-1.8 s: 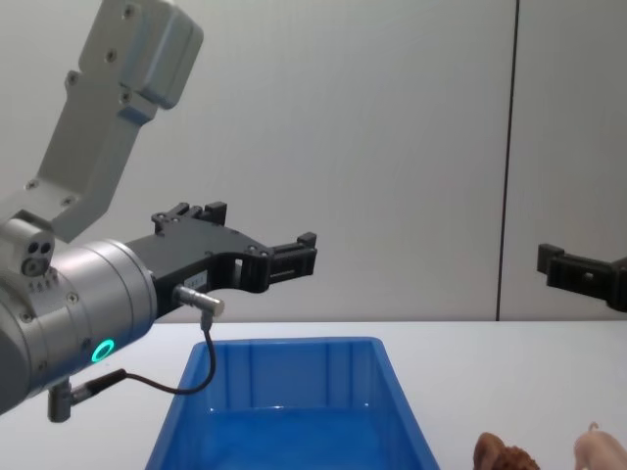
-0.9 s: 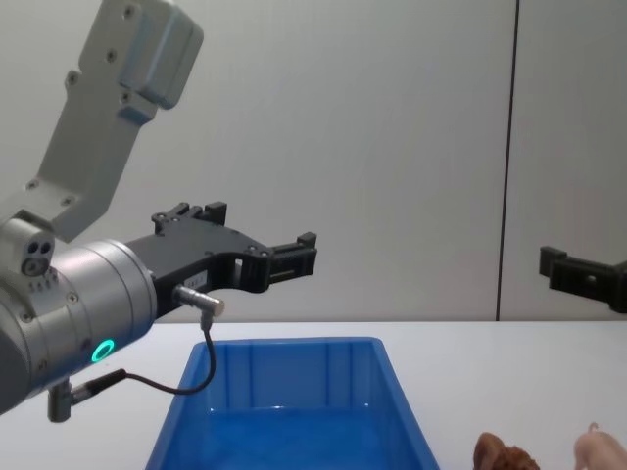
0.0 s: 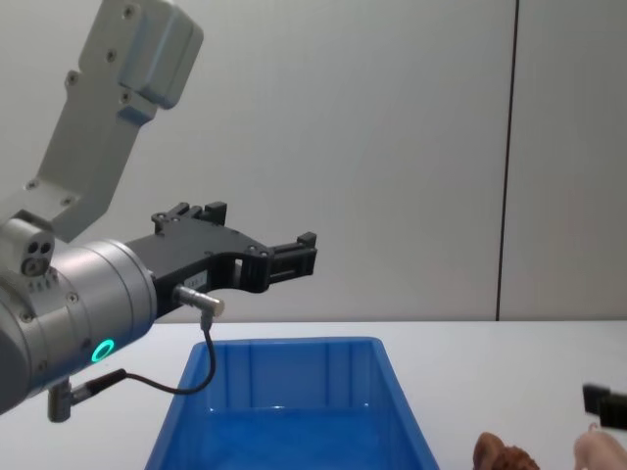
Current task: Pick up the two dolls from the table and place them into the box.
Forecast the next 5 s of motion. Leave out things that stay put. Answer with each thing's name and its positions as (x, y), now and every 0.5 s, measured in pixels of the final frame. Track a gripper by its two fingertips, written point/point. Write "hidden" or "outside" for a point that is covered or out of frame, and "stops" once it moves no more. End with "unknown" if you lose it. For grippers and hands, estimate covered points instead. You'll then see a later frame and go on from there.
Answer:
pink toy pig: (605, 458) (605, 458) (605, 458) (604, 415) (575, 351) (490, 286) (370, 335) (265, 455) stops
right gripper: (588, 399)/(625, 376) (578, 468)/(625, 444) outside outside (557, 384)/(595, 369) (472, 317)/(509, 305) (377, 310)/(421, 296) (331, 320)/(391, 299) (392, 334)/(459, 310) (452, 397)/(523, 366) (488, 452)/(555, 417)

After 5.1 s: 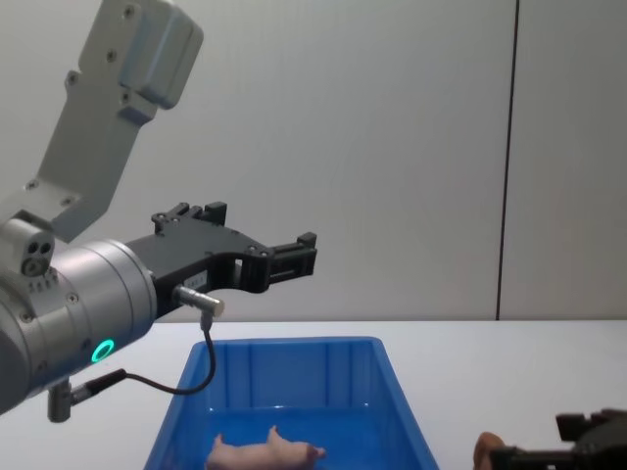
brown toy lion: (504, 463) (512, 465) (512, 425) (465, 342) (353, 336) (258, 414) stops
left gripper: (218, 212)/(310, 245) (218, 212)/(310, 245) (218, 212)/(310, 245) (218, 212)/(310, 245) (218, 212)/(310, 245) (218, 212)/(310, 245) (218, 212)/(310, 245) (204, 216)/(295, 250) (109, 262)/(207, 298) (31, 326)/(131, 363) (9, 401)/(100, 439)
right gripper: (495, 463)/(561, 427) (506, 468)/(554, 455) (502, 438)/(544, 423) (453, 358)/(494, 339) (377, 316)/(426, 295) (334, 344)/(402, 315) (404, 349)/(472, 318) (452, 351)/(517, 320) (467, 352)/(532, 321) (473, 353)/(538, 321) (474, 353)/(539, 321)

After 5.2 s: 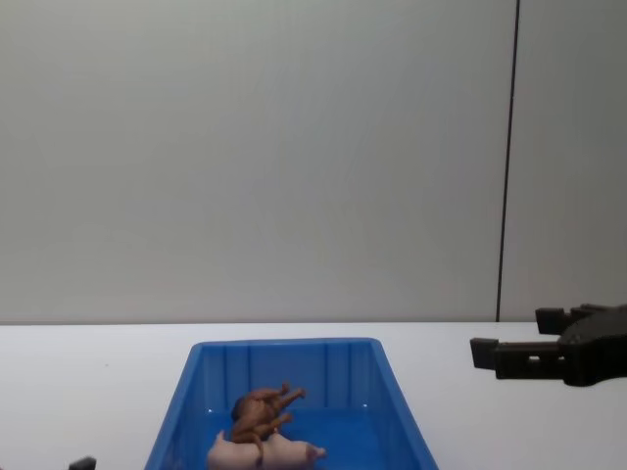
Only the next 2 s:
small blue toy: hidden hidden hidden (54, 444) (121, 338)
left gripper: (0, 431)/(87, 468) (0, 468)/(88, 468) outside (32, 438)/(91, 450) (95, 329)/(156, 349)

